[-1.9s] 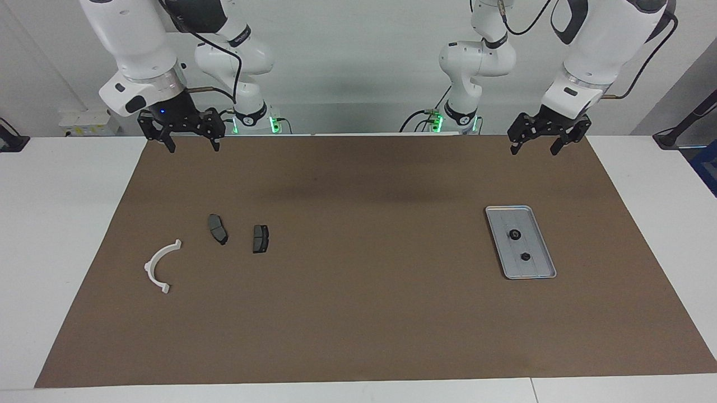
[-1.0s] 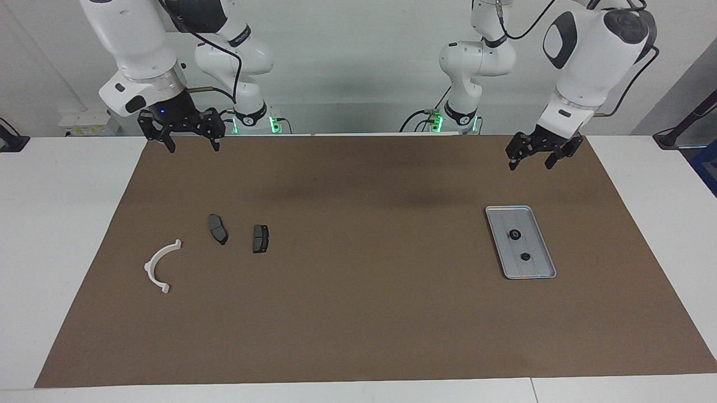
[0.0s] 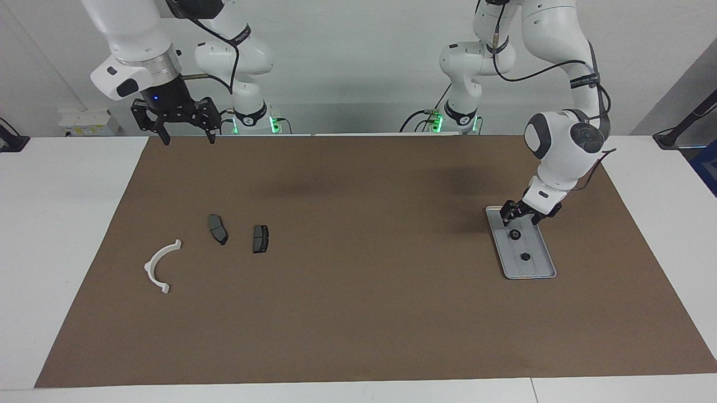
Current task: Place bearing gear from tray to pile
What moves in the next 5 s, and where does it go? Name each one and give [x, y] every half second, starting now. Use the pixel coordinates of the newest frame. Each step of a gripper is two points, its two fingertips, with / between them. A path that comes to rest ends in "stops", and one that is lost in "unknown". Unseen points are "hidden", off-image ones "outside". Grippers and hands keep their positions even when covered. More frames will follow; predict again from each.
larger black bearing gear: [514, 234] [514, 234] [514, 234] [514, 234] [514, 234] [514, 234] [493, 227] [431, 213] [389, 214] [391, 221] [391, 223]
robot's left gripper: [507, 226]/[534, 224] [505, 234]/[531, 232] [506, 235]/[532, 234] [506, 236]/[530, 235] [507, 236]/[528, 235] [511, 236]/[521, 236] [514, 235]/[525, 234] [400, 207]/[412, 204] [386, 220]/[396, 217] [387, 226]/[397, 223] [386, 228]/[396, 225]
robot's right gripper: [169, 142]/[211, 141] [168, 141]/[210, 140] [171, 149]/[213, 148] [185, 179]/[224, 178] [213, 210]/[247, 213] [227, 225]/[259, 229] [230, 224]/[261, 230] stops

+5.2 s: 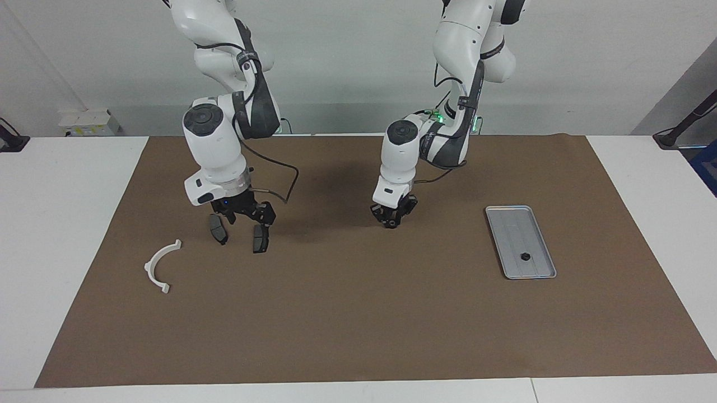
larger black bearing gear: [391, 224] [391, 224] [391, 224] [391, 224] [391, 224] [391, 224] [389, 224] [384, 224] [367, 226] [310, 232] [223, 248]
smaller black bearing gear: [525, 256] [525, 256] [525, 256] [525, 256] [525, 256] [525, 256] [525, 256] [525, 256] [525, 256] [525, 249] [493, 231]
robot's left gripper: [386, 228]/[396, 225] [383, 228]/[409, 220] [491, 206]/[526, 200] [545, 227]/[578, 225] [526, 239]/[557, 238] [522, 249]/[550, 249] [520, 256]/[548, 255] [517, 256]/[544, 255] [522, 258]/[535, 257] [528, 258]/[536, 258] [487, 230]/[495, 228]
robot's right gripper: [234, 223]/[265, 230] [241, 221]/[272, 228] [283, 209]/[311, 219] [347, 194]/[373, 207] [374, 208]/[398, 223] [378, 211]/[402, 225] [389, 220]/[396, 224] [388, 220]/[395, 224] [374, 220]/[381, 224] [310, 220]/[321, 223] [209, 242]/[221, 242]

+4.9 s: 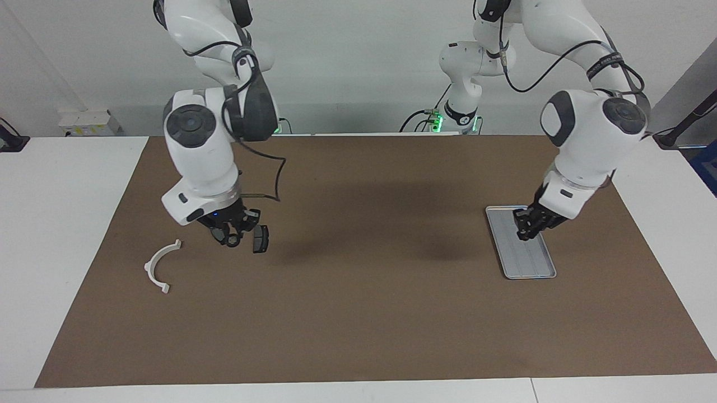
larger black bearing gear: [232, 241] [196, 271] [201, 287] [204, 290] stops
smaller black bearing gear: [523, 236] [399, 215] [394, 225] stops
robot's left gripper: [519, 236]/[528, 235] [393, 217]/[401, 215] [392, 228]/[399, 226] [392, 233]/[399, 231] [386, 234]/[405, 228] [434, 238]/[460, 231] [557, 218]/[587, 212] [561, 155]/[591, 152] [540, 168]/[570, 165] [537, 159]/[567, 156] [535, 156]/[565, 154]
robot's right gripper: [228, 234]/[240, 235] [191, 266]/[202, 266] [198, 281]/[209, 281] [201, 286]/[211, 285] [187, 273]/[221, 272] [251, 225]/[285, 232] [340, 201]/[369, 214] [368, 217]/[393, 233] [380, 219]/[405, 234] [384, 224]/[408, 238] [385, 227]/[404, 238]

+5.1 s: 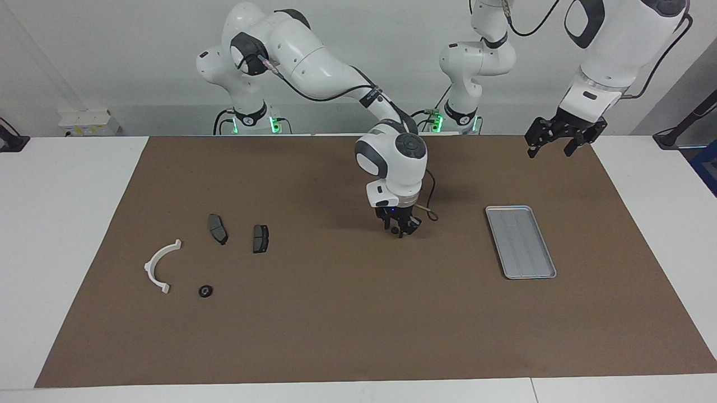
smaller black bearing gear: [394, 231] [387, 232] [324, 246] [242, 270] [243, 286] stops
robot's right gripper: [387, 228]/[402, 237] [388, 230]/[395, 234] [313, 244]/[321, 246] [237, 272]/[246, 273] [239, 289]/[247, 289] [235, 290]/[251, 290] [219, 286]/[253, 286] [196, 254]/[232, 256] [183, 149]/[223, 152] [190, 120]/[230, 122] [189, 123]/[230, 125]

